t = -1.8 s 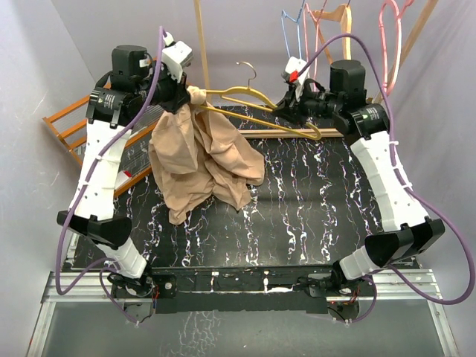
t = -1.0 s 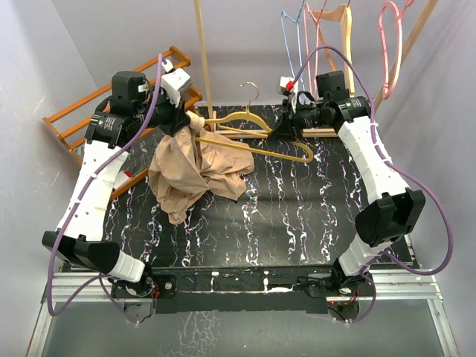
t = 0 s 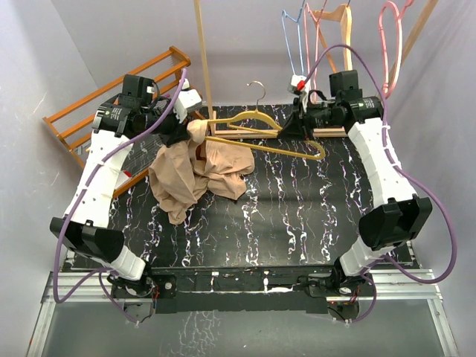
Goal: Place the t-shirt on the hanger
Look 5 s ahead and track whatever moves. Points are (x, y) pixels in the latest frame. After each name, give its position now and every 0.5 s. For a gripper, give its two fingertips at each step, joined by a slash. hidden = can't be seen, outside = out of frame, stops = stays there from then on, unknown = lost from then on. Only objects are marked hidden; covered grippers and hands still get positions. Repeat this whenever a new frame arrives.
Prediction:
yellow hanger: (257, 134) (252, 135) (257, 138) (257, 140) (257, 138) (257, 138) (257, 137) (256, 134) (255, 135) (249, 139) (246, 142)
robot's left gripper: (190, 137)/(191, 138) (191, 137)/(192, 138) (194, 125)/(195, 126) (189, 137)/(190, 141) (187, 121)/(194, 136) (193, 151)/(194, 152) (178, 138)/(179, 139) (179, 137)/(179, 139) (196, 121)/(197, 122) (205, 131)/(206, 135) (203, 115)/(216, 138)
robot's right gripper: (276, 135)/(277, 134) (271, 134)/(271, 133) (275, 139)/(275, 137) (275, 140)/(275, 138) (276, 139)/(276, 138) (276, 139)/(276, 137) (277, 144)/(277, 142) (276, 134)/(277, 132) (273, 135)/(273, 133) (266, 139)/(267, 137) (262, 143)/(263, 141)

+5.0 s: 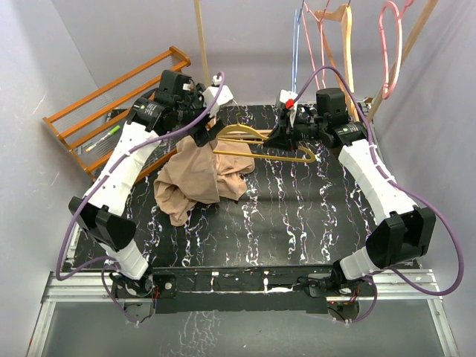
tan t-shirt: (199, 174) (199, 174) (199, 174) (199, 175) (200, 175) (200, 176) (197, 175) (195, 172) (191, 164) (190, 165) (199, 155)
yellow hanger: (246, 142) (245, 141) (246, 142) (248, 145) (249, 145) (250, 146) (248, 147) (247, 148) (242, 144) (228, 146) (251, 130)
robot's left gripper: (202, 115)/(215, 137) (183, 123)/(202, 138) (195, 170)/(213, 176) (201, 168)/(219, 171) (208, 171)/(213, 173) (197, 163)/(198, 164) (172, 152)/(173, 153) (157, 118)/(158, 119) (159, 95)/(161, 96) (161, 96)/(162, 97) (162, 100)/(164, 101)
robot's right gripper: (262, 143)/(263, 141) (262, 141)/(263, 139) (263, 142)/(263, 140) (264, 146)/(265, 144) (265, 145)/(265, 143) (266, 148)/(266, 146) (265, 155)/(265, 153) (264, 147)/(264, 145) (262, 144)/(263, 142) (243, 151)/(244, 149) (272, 134)/(274, 132)

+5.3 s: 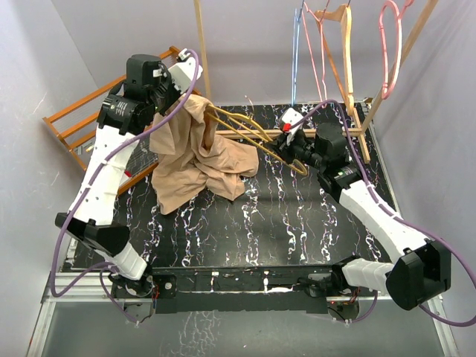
yellow hanger: (248, 135) (243, 142) (245, 141) (244, 142) (242, 142) (238, 143) (234, 144) (239, 137) (239, 139) (233, 144) (227, 145)
robot's left gripper: (164, 93)/(165, 94) (166, 86)/(168, 88) (169, 98)/(170, 99) (169, 99)/(170, 100) (167, 93)/(169, 94) (173, 105)/(174, 107) (169, 87)/(171, 88) (168, 84)/(169, 85) (171, 93)/(172, 94) (171, 91)/(172, 93) (185, 100)/(186, 102)
robot's right gripper: (268, 141)/(269, 140) (264, 147)/(265, 145) (262, 146)/(263, 144) (258, 151)/(259, 149) (258, 142)/(259, 140) (257, 139)/(258, 137) (251, 148)/(252, 146) (253, 146)/(255, 144) (261, 139)/(262, 137) (249, 152)/(250, 150) (241, 149)/(242, 147)

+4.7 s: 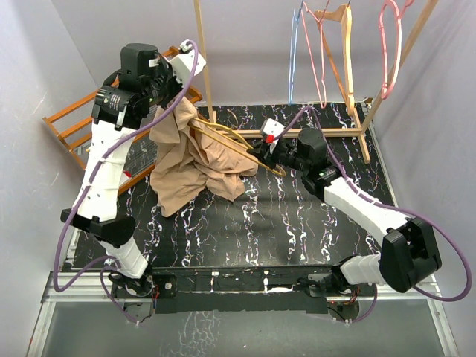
tan t-shirt: (196, 158) (196, 162) (195, 163) (196, 169) (196, 168) (196, 169) (195, 171) (195, 169) (194, 167) stops
robot's left gripper: (172, 86)/(174, 87) (189, 110)/(190, 111) (184, 97)/(186, 98) (163, 104)/(182, 120) (159, 102)/(177, 121) (175, 122)/(187, 139) (189, 134)/(197, 145) (191, 133)/(191, 134) (195, 114)/(196, 115) (205, 116)/(206, 117) (210, 112)/(211, 113)

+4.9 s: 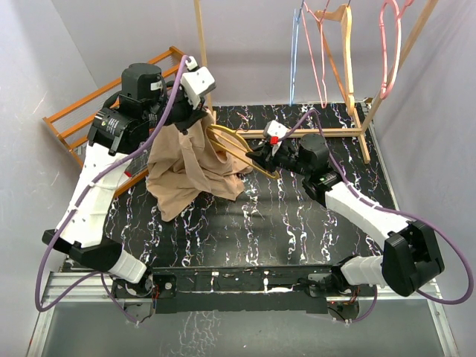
tan t-shirt: (192, 164) (189, 170) (190, 168) (191, 175) (190, 178) (191, 177) (195, 174) (197, 176) stops
yellow hanger: (231, 146) (233, 149) (247, 136) (247, 155) (248, 153) (247, 150) (243, 150) (240, 153) (237, 154) (236, 145) (237, 144)
robot's left gripper: (208, 113)/(209, 114) (216, 129)/(217, 130) (212, 135)/(213, 136) (191, 127)/(192, 128) (196, 134)/(196, 135) (203, 138)/(204, 140) (220, 123)/(221, 125) (224, 114)/(233, 136) (192, 134)/(208, 152) (209, 172)/(221, 180) (205, 162)/(221, 166)
robot's right gripper: (246, 152)/(247, 150) (249, 156)/(250, 154) (265, 138)/(266, 136) (270, 158)/(270, 156) (269, 152)/(268, 150) (267, 148)/(267, 146) (263, 148)/(263, 146) (259, 155)/(259, 153) (256, 151)/(256, 149) (255, 141)/(255, 140) (256, 142)/(257, 140)

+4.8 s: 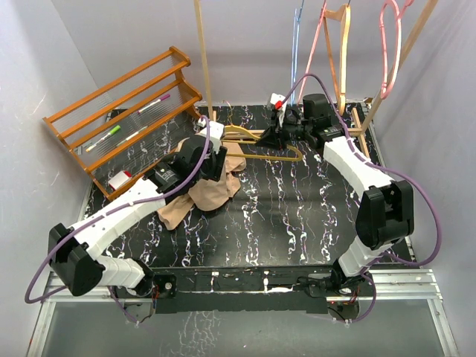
tan t-shirt: (197, 178) (198, 177) (198, 176) (198, 176) (196, 177) (193, 177) (191, 173) (190, 165) (193, 165) (193, 171) (194, 174)
yellow hanger: (237, 144) (238, 144) (239, 145) (240, 146) (241, 149) (243, 151) (241, 147) (240, 135) (247, 135) (250, 147) (251, 152)
robot's left gripper: (206, 161)/(220, 166) (211, 160)/(221, 162) (206, 155)/(219, 157) (209, 156)/(219, 160) (201, 151)/(203, 151) (177, 143)/(178, 143) (180, 122)/(181, 123) (181, 108)/(182, 109) (176, 143)/(177, 145) (158, 123)/(176, 138) (179, 131)/(198, 147)
robot's right gripper: (255, 142)/(256, 141) (256, 142)/(257, 140) (257, 143)/(257, 142) (257, 145)/(257, 143) (258, 147)/(258, 145) (261, 156)/(261, 155) (261, 147)/(261, 145) (259, 136)/(260, 135) (267, 135)/(268, 134) (272, 153)/(273, 151) (270, 154)/(271, 153)

